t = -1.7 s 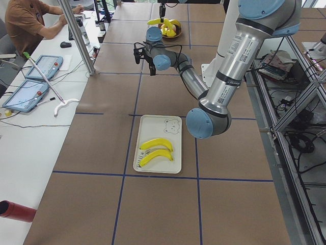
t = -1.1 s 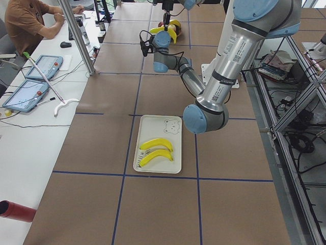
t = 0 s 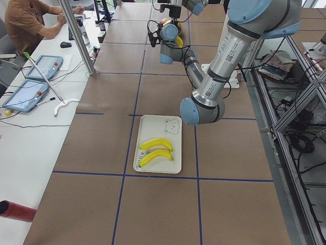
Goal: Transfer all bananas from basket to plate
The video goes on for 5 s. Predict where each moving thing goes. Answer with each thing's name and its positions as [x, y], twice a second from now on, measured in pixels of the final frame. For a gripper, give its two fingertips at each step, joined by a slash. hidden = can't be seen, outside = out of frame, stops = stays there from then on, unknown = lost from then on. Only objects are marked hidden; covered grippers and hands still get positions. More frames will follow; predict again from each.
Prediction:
yellow banana: [172, 39] [173, 39] [174, 39] [171, 44] [166, 52] [162, 77] [161, 106] [160, 117] [158, 125] [157, 131] [156, 134]
robot's left gripper: [164, 44]/[161, 31] [167, 43]/[164, 31] [166, 40]/[165, 35] [165, 42]/[163, 37] [159, 57]/[157, 53] [155, 83]/[154, 79] [155, 110]/[154, 106] [154, 122]/[153, 118] [151, 131]/[150, 127] [148, 135]/[146, 126] [145, 119]/[143, 108]
robot's right gripper: [172, 38]/[171, 38] [172, 38]/[171, 38] [172, 37]/[171, 38] [174, 34]/[172, 35] [178, 27]/[175, 28] [178, 27]/[176, 27] [175, 27]/[174, 27] [175, 28]/[174, 27] [175, 28]/[174, 27] [174, 28]/[173, 26] [172, 23]/[171, 20]

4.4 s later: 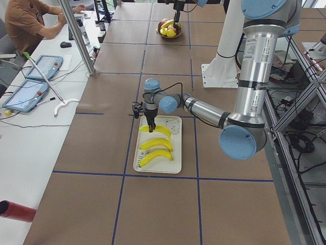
darker yellow banana: [170, 23] [170, 23] [170, 23] [170, 23] [170, 23] [170, 23] [169, 18] [167, 14] [157, 21] [149, 30] [153, 43]
robot's left gripper: [149, 135]/[148, 128] [145, 124]/[143, 112] [145, 103]/[143, 91] [149, 93]/[145, 82] [149, 91]/[145, 80] [149, 92]/[145, 81] [149, 92]/[145, 81] [150, 92]/[146, 81] [151, 88]/[147, 77] [152, 77]/[148, 66] [151, 69]/[147, 56]
robot's right gripper: [174, 28]/[174, 27] [172, 25]/[171, 22] [173, 18]/[172, 14] [174, 21]/[173, 17] [174, 23]/[174, 18] [174, 23]/[173, 20] [173, 20]/[172, 19] [169, 11]/[168, 10] [158, 14]/[157, 13] [154, 30]/[153, 30] [157, 46]/[157, 45]

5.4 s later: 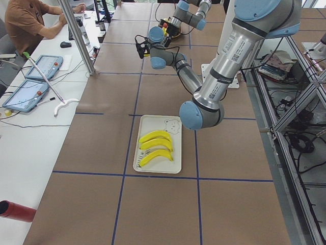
darker yellow banana: [155, 53] [156, 54] [158, 55] [159, 55] [160, 55] [159, 56] [156, 72] [154, 95] [156, 112] [158, 121] [157, 124]
robot's left gripper: [154, 62]/[149, 50] [153, 59]/[148, 47] [156, 61]/[152, 49] [158, 60]/[155, 50] [158, 57]/[156, 52] [157, 58]/[155, 54] [150, 68]/[149, 64] [146, 94]/[144, 90] [152, 117]/[151, 113] [152, 125]/[151, 121] [152, 124]/[149, 113]
robot's right gripper: [162, 52]/[161, 51] [165, 54]/[164, 53] [166, 53]/[165, 53] [166, 54]/[165, 53] [168, 54]/[167, 54] [172, 49]/[169, 48] [175, 42]/[173, 41] [176, 39]/[174, 37] [175, 39]/[173, 37] [174, 39]/[172, 36] [169, 36]/[168, 32]

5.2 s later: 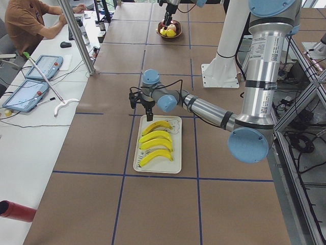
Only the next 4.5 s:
robot's left gripper: [149, 121]/[146, 109] [143, 133]/[144, 119] [144, 153]/[147, 137] [151, 168]/[154, 151] [155, 172]/[157, 155] [154, 172]/[156, 154] [155, 177]/[157, 158] [151, 177]/[154, 158] stops
robot's right gripper: [165, 30]/[164, 26] [159, 12]/[157, 8] [158, 1]/outside [162, 2]/outside [163, 3]/outside [163, 2]/outside [163, 2]/outside [163, 2]/outside [163, 1]/outside outside

